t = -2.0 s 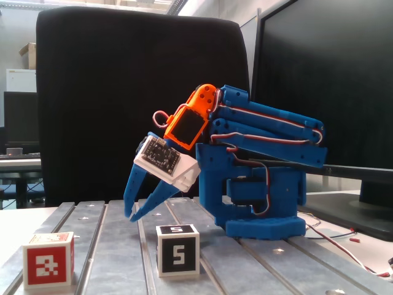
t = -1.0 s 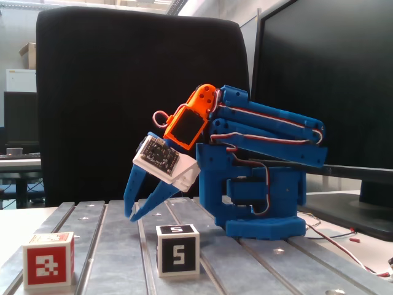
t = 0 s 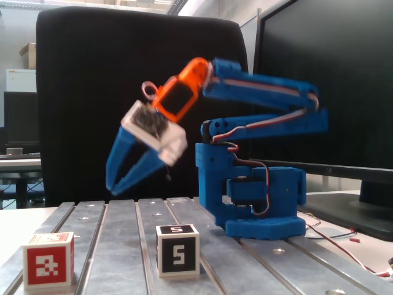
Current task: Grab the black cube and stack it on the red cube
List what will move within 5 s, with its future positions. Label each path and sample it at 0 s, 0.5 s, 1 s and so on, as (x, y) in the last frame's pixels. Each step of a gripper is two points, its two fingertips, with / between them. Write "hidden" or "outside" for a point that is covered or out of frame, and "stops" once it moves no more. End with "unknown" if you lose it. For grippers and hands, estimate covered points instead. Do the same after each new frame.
gripper: (95, 185)/(95, 185) (75, 180)/(75, 180) (109, 201)/(109, 201) (144, 215)/(144, 215) (154, 222)/(103, 222) (162, 227)/(110, 228) (158, 241)/(105, 240) (168, 254)/(115, 256) (164, 257)/(111, 258) (161, 258)/(112, 259) (160, 258)/(117, 259)

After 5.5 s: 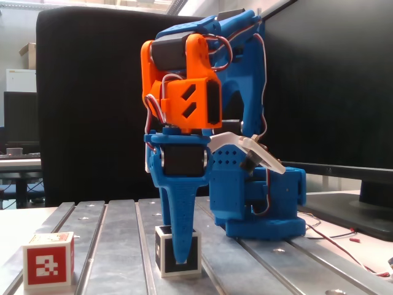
black cube with white markings: (178, 251) (164, 226) (122, 197) (92, 201) (59, 206) (46, 209) (46, 212) (47, 215) stops
gripper: (160, 258)/(123, 259) (148, 234)/(111, 235) (118, 207)/(81, 207) (88, 211)/(50, 212) (52, 218)/(10, 218) (43, 221)/(1, 222) (43, 221)/(1, 222) (47, 231)/(6, 232) (53, 227)/outside (45, 183)/outside (35, 175)/(8, 173)

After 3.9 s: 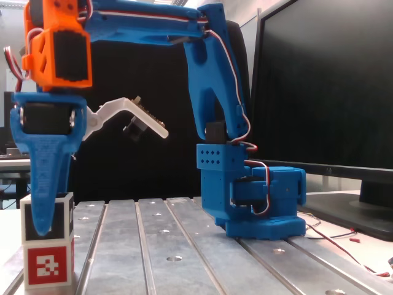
gripper: (51, 229)/outside (50, 191)/outside (35, 175)/outside (39, 179)/(40, 177) (33, 195)/(34, 194) (44, 195)/(45, 195) (59, 188)/(60, 188) (78, 189)/(79, 189) (92, 193)/(92, 193) (110, 214)/(110, 213) (119, 219)/(119, 219)

